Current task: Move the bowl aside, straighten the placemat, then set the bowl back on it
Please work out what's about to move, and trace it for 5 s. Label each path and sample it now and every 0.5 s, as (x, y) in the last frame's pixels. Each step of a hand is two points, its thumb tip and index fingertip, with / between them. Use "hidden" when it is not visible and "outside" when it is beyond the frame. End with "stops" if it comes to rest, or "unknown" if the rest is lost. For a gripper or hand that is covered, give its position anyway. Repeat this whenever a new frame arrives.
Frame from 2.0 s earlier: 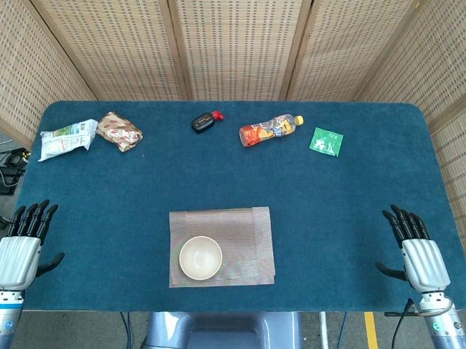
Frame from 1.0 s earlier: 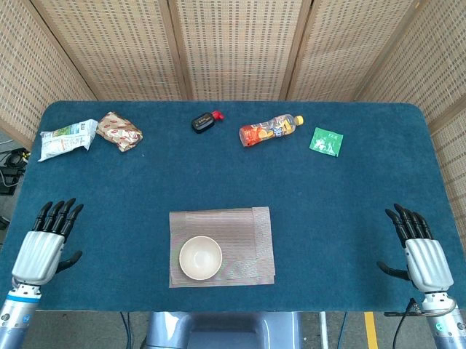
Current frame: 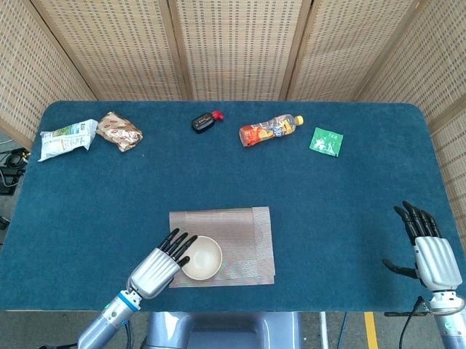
cream bowl: (200, 257) (201, 257) (188, 244) (145, 218) (105, 207) (93, 212) stops
left robot hand: (177, 270)/(189, 259) (188, 270)/(200, 259) (177, 258)/(187, 246) (135, 237)/(142, 225) (96, 231)/(99, 220) (86, 238)/(88, 217) (99, 249)/(106, 215) (128, 261)/(137, 235) (157, 281)/(170, 261) (170, 286)/(182, 276) (172, 283)/(181, 271)

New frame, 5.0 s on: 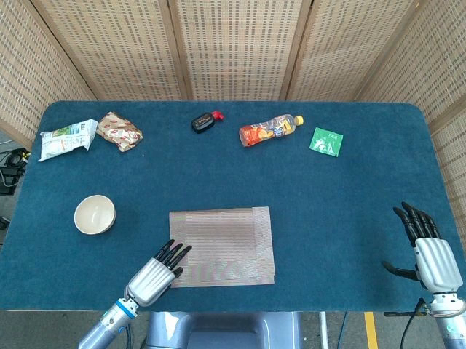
beige woven placemat: (221, 247) (221, 247) (221, 247) (222, 246) (223, 246) (221, 246) (220, 244) (213, 220) (214, 214) stops
left robot hand: (172, 283)/(181, 271) (174, 282)/(183, 272) (175, 281)/(183, 271) (177, 277)/(185, 268) (178, 274)/(187, 265) (175, 262)/(183, 251) (163, 218)/(168, 207) (148, 172)/(151, 160) (146, 175)/(152, 136) (107, 201)/(108, 156) (73, 244)/(66, 198)
right robot hand: (382, 262)/(394, 208) (383, 261)/(395, 208) (383, 261)/(395, 208) (381, 261)/(392, 209) (381, 262)/(392, 208) (383, 261)/(395, 208) (386, 258)/(399, 205) (385, 255)/(397, 204) (385, 256)/(396, 205) (381, 260)/(390, 208) (362, 267)/(363, 215)

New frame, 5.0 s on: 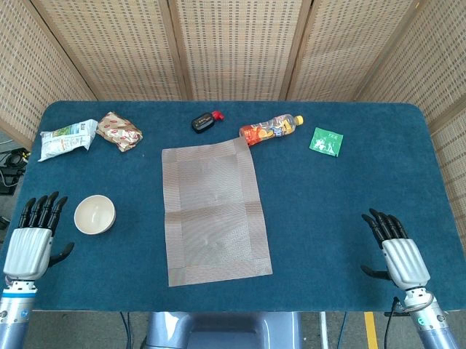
left robot hand: (73, 244)/(66, 198) (64, 248)/(55, 201) (65, 248)/(57, 201) (62, 246)/(52, 200) (62, 246)/(53, 199) (62, 246)/(53, 198) (62, 246)/(53, 199) stops
right robot hand: (362, 267)/(363, 215) (311, 277)/(299, 227) (275, 285)/(258, 238) (264, 287)/(248, 241) (264, 280)/(251, 235) (264, 278)/(252, 235) (262, 271)/(251, 234) (263, 266)/(253, 239) (263, 264)/(261, 252) (264, 262)/(263, 254) (277, 262)/(275, 254)

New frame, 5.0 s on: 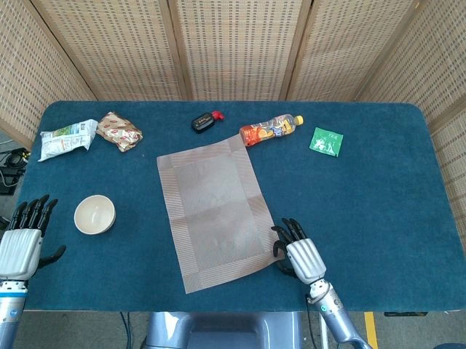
beige woven placemat: (219, 214) (234, 230) (269, 227) (280, 224) stops
left robot hand: (65, 246)/(57, 200) (66, 247)/(58, 201) (67, 247)/(59, 200) (67, 246)/(60, 200) (73, 243)/(67, 196) (87, 233)/(86, 185) (127, 225)/(137, 182) (167, 225)/(185, 188) (188, 225)/(207, 195) (197, 222)/(214, 199) (204, 219)/(219, 201)
right robot hand: (277, 262)/(275, 254) (307, 264)/(304, 257) (347, 227)/(344, 218) (360, 207)/(358, 188) (366, 215)/(370, 177) (379, 235)/(394, 189) (387, 241)/(410, 191) (392, 239)/(419, 188) (397, 236)/(427, 186) stops

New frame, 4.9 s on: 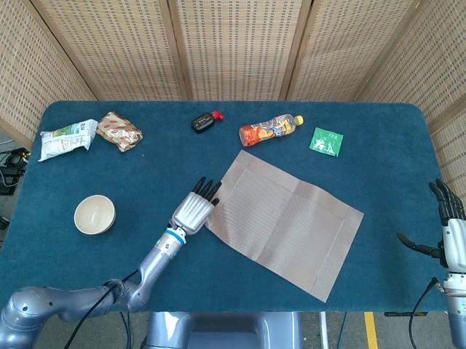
beige woven placemat: (281, 224) (281, 224) (280, 224) (268, 225) (255, 234) (250, 244) (251, 247) stops
left robot hand: (204, 220)/(218, 201) (207, 217)/(219, 201) (203, 217)/(216, 203) (192, 223)/(203, 209) (183, 246)/(194, 235) (185, 274)/(196, 266) (188, 284)/(200, 278) (189, 288)/(210, 276) (171, 279)/(201, 250) (122, 256)/(142, 223) (79, 244)/(85, 218)
right robot hand: (398, 234)/(430, 183) (396, 236)/(427, 185) (395, 237)/(426, 185) (392, 240)/(422, 187) (389, 242)/(418, 190) (389, 243)/(418, 190) (390, 243)/(419, 190) (389, 243)/(419, 190) (387, 245)/(416, 192) (382, 247)/(408, 194) (376, 249)/(400, 196)

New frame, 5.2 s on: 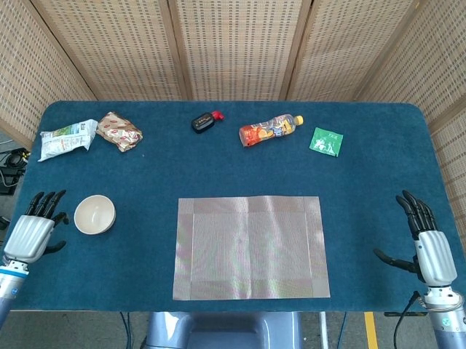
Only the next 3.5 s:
cream bowl: (95, 214) (96, 213) (101, 209) (117, 208) (174, 216) (233, 243) (248, 246) (243, 247)
left robot hand: (65, 243)/(67, 221) (82, 236)/(84, 220) (94, 231)/(96, 221) (107, 231)/(111, 222) (159, 237)/(167, 225) (218, 253)/(229, 243) (235, 254)/(246, 245) (205, 252)/(232, 220)
right robot hand: (374, 250)/(397, 197) (375, 250)/(397, 197) (377, 250)/(399, 197) (378, 250)/(401, 197) (381, 249)/(407, 195) (386, 248)/(413, 195) (388, 247)/(417, 193) (385, 249)/(412, 195)

